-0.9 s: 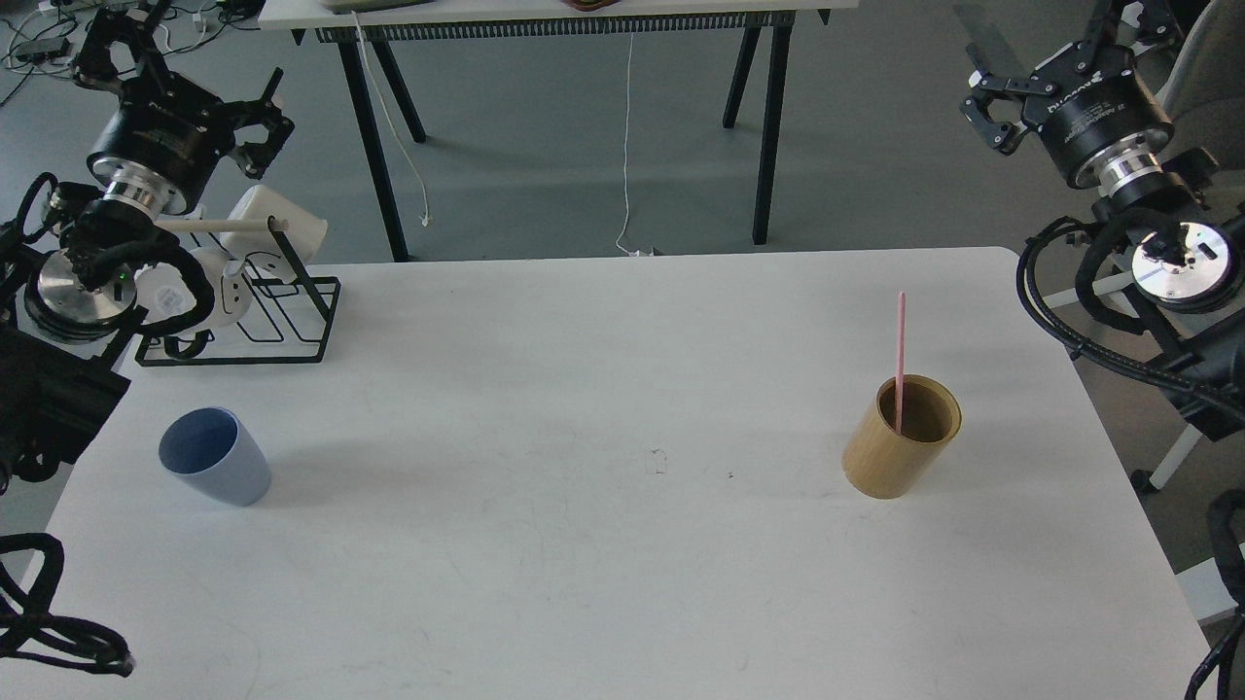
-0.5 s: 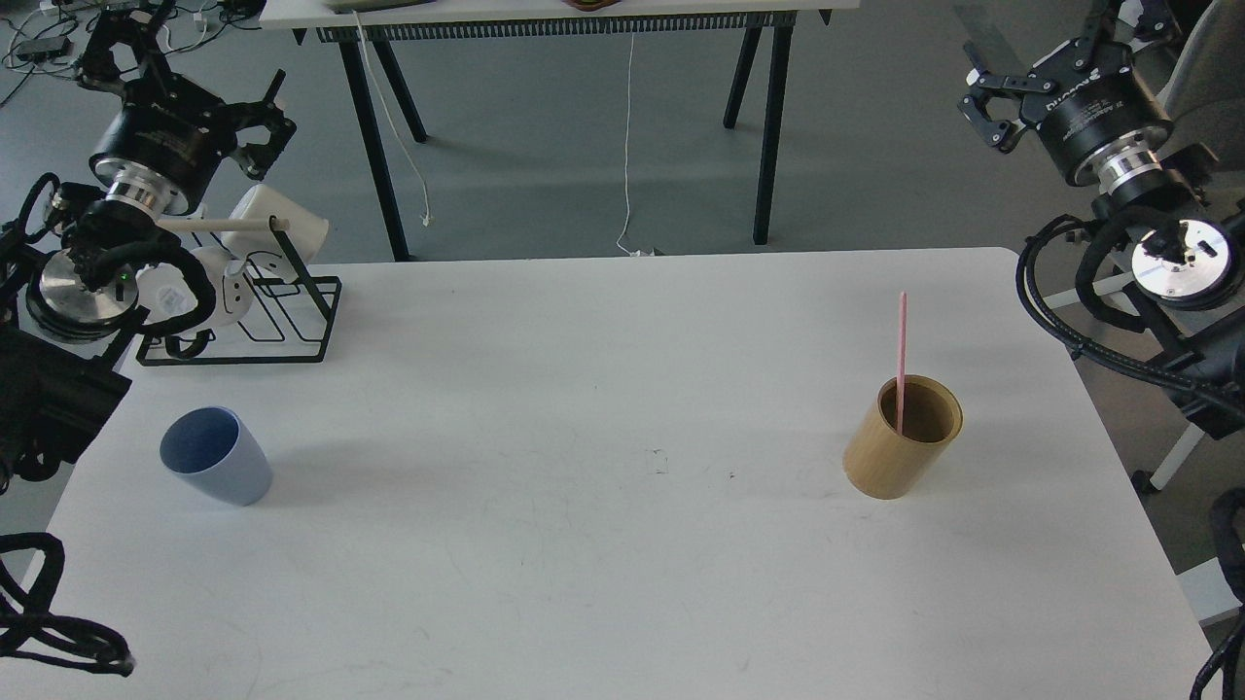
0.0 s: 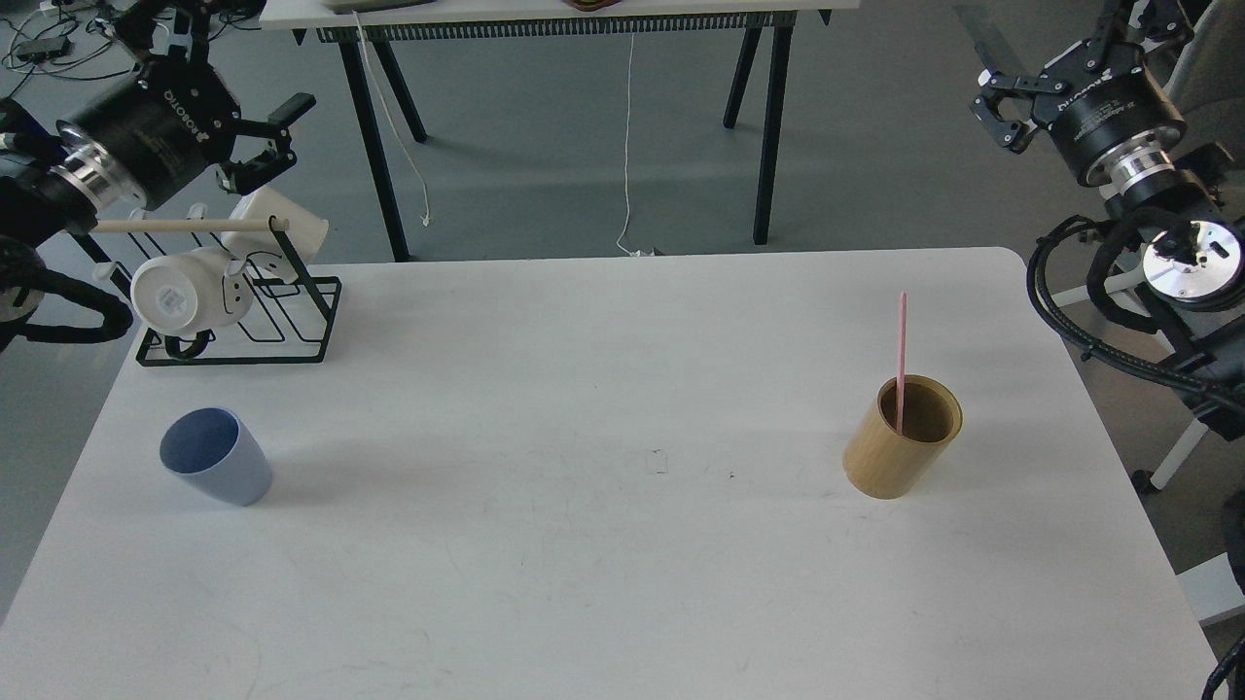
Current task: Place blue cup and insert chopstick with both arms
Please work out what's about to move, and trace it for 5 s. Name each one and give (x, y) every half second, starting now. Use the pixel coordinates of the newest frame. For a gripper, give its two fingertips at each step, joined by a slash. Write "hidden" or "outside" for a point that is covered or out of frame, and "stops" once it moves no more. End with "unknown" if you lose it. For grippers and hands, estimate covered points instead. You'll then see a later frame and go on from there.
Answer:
blue cup: (216, 457) (216, 457) (216, 457) (216, 457) (218, 457) (249, 430) (447, 431) (641, 465) (666, 489) (686, 494) (689, 494)
robot's left gripper: (259, 5)/(314, 106) (241, 234)/(192, 278) (176, 361)/(100, 362) (178, 417)/(119, 405) (181, 431)/(166, 428) (204, 434)/(202, 433) (386, 367)/(384, 365) (652, 423)/(651, 420) (673, 456)/(668, 441) (693, 450)/(676, 411) (697, 112)/(640, 120)
robot's right gripper: outside/(986, 43) outside/(1013, 38) outside/(1012, 40) outside/(1041, 22) outside/(1041, 17) outside/(1041, 16) outside outside outside outside outside/(1061, 8)

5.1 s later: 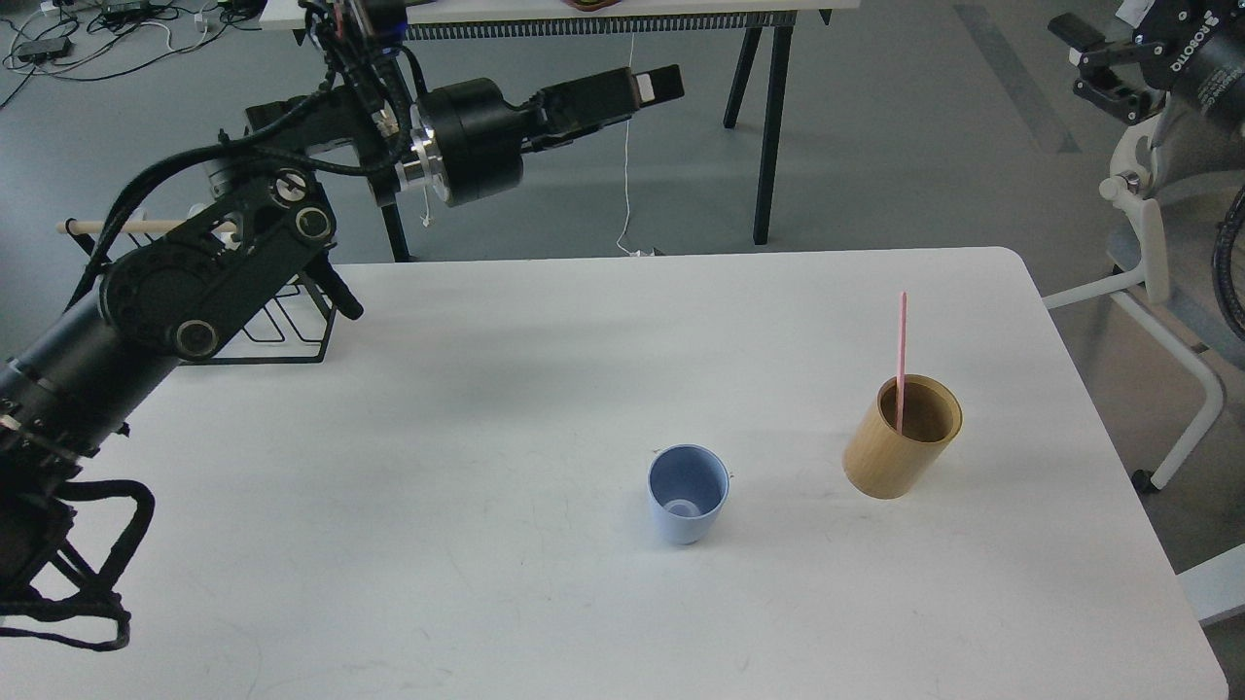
pink chopstick: (901, 381) (901, 381) (901, 381) (915, 354) (942, 303) (969, 252) (794, 186) (692, 382) (677, 434) stops
robot's left gripper: (653, 64)/(608, 98) outside/(376, 15) (216, 23)/(312, 82) (222, 23)/(317, 83) (218, 25)/(313, 86) (226, 28)/(319, 89) (235, 8)/(330, 71) (226, 3)/(323, 66) outside/(309, 64) stops
robot's right gripper: outside/(1062, 23) (1005, 69)/(1030, 129) (931, 293)/(976, 278) (877, 343)/(903, 334) (881, 350)/(882, 350) (951, 261)/(953, 261) (766, 140)/(769, 140) (671, 340)/(673, 339) (660, 380)/(671, 373) (681, 262)/(735, 244) outside/(904, 3)

